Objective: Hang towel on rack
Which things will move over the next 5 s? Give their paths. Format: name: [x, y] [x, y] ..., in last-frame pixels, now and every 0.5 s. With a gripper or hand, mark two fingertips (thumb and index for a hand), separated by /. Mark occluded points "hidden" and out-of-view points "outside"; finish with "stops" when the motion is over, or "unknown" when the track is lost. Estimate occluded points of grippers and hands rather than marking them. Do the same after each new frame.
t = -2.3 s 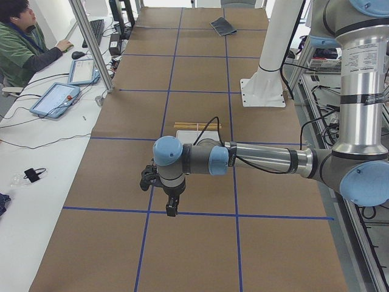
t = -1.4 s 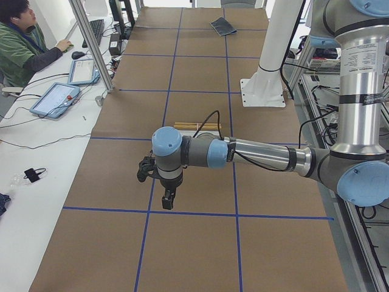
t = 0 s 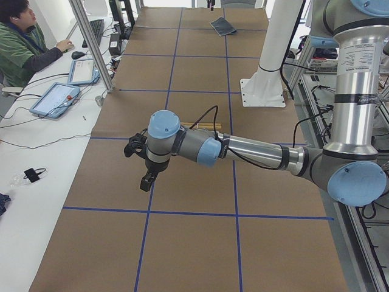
grey and blue towel: [223, 26] [223, 26] [223, 26] [223, 26] [223, 26] [223, 26] [223, 26] [223, 26] [223, 26] [222, 26] [213, 25]
robot's right gripper: [213, 13]/[209, 10] [222, 17]/[219, 14] [221, 18]/[220, 15] [223, 19]/[222, 16] [225, 20]/[224, 18] [221, 20]/[221, 19] [220, 20]/[219, 19] [222, 21]/[221, 19] [222, 21]/[221, 20] [221, 20]/[221, 20] [215, 20]/[215, 20]

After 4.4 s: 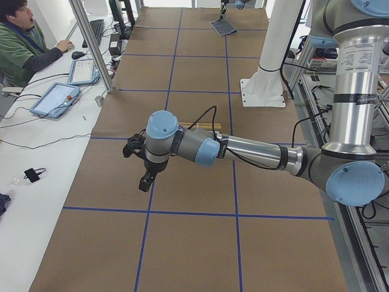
grey and blue towel: [223, 26] [215, 25] [206, 24] [192, 25] [175, 28] [165, 34] [165, 46] hidden hidden hidden hidden
robot's left gripper: [146, 189]/[158, 171] [147, 189]/[159, 171] [147, 190]/[159, 172] [147, 190]/[159, 172] [144, 184]/[154, 165] [132, 156]/[142, 138] [139, 127]/[152, 113] [149, 96]/[164, 87] [157, 81]/[172, 74] [162, 70]/[175, 65] [169, 66]/[181, 62]
robot's right gripper: [222, 20]/[221, 20] [216, 20]/[216, 20] [203, 17]/[203, 17] [183, 7]/[183, 7] [169, 7]/[169, 7] [165, 17]/[165, 17] [164, 29]/[164, 29] [166, 39]/[166, 39] [170, 48]/[170, 48] stops

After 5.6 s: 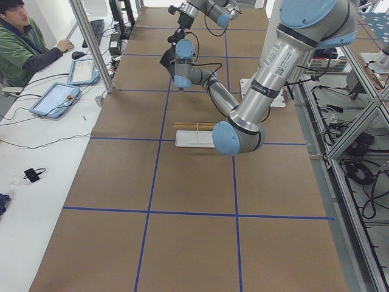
grey and blue towel: [172, 63] [174, 66] [176, 68] [177, 69] [178, 69] [179, 70] [179, 72] [179, 78] [180, 90] [182, 102] [187, 114]
seated person's hand: [68, 41]/[74, 46] [68, 41]/[74, 46] [68, 41]/[74, 46] [43, 33]/[47, 33] [17, 24]/[21, 20] [14, 27]/[17, 20] [17, 30]/[18, 21] [13, 25]/[12, 12] [14, 22]/[16, 12] [24, 28]/[28, 23] [45, 47]/[50, 50]
robot's left gripper: [176, 63]/[187, 58] [178, 61]/[186, 58] [178, 61]/[186, 57] [180, 60]/[183, 58] [182, 59]/[182, 59] [182, 60]/[182, 59] [181, 62]/[181, 62] [181, 68]/[181, 68] [180, 80]/[180, 80] [183, 94]/[183, 94] [185, 108]/[185, 107]
robot's right gripper: [173, 50]/[173, 50] [174, 52]/[174, 52] [176, 54]/[176, 54] [176, 54]/[176, 54] [176, 54]/[176, 54] [175, 51]/[176, 51] [169, 42]/[172, 42] [164, 35]/[166, 33] [158, 30]/[159, 26] [159, 27]/[158, 22] [162, 26]/[159, 20]

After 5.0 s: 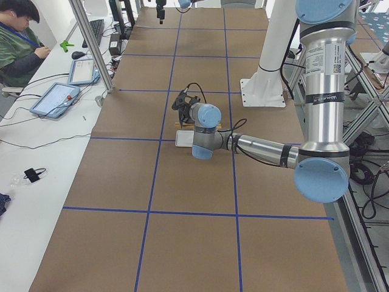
grey and blue towel: [187, 114] [188, 119] [189, 123] [189, 126] stops
robot's left gripper: [185, 108]/[185, 107] [184, 122]/[184, 122] [183, 134]/[183, 134] [180, 140]/[184, 133] [171, 147]/[181, 131] [160, 156]/[169, 139] [148, 173]/[160, 156] [138, 190]/[152, 173] [143, 209]/[154, 190] [154, 216]/[162, 195] [170, 218]/[175, 196]
robot's right gripper: [162, 26]/[159, 20] [163, 24]/[160, 19] [164, 23]/[161, 17] [166, 22]/[162, 17] [168, 18]/[166, 12] [176, 18]/[175, 12] [180, 16]/[178, 10] [180, 12]/[179, 6] [182, 11]/[181, 5] stops

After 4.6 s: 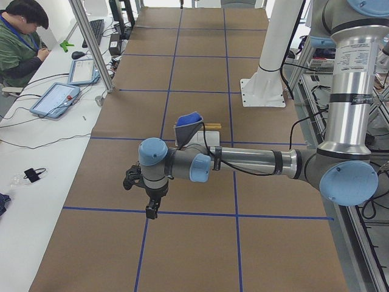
robot's left gripper: [155, 216]/[164, 196] [172, 218]/[177, 196] [175, 216]/[180, 193] [173, 221]/[178, 199] stops
robot's right gripper: [183, 10]/[182, 5] [182, 9]/[181, 3] [182, 8]/[181, 3] [184, 7]/[183, 1] [185, 5]/outside [188, 6]/[186, 0] [190, 7]/[189, 2] stops

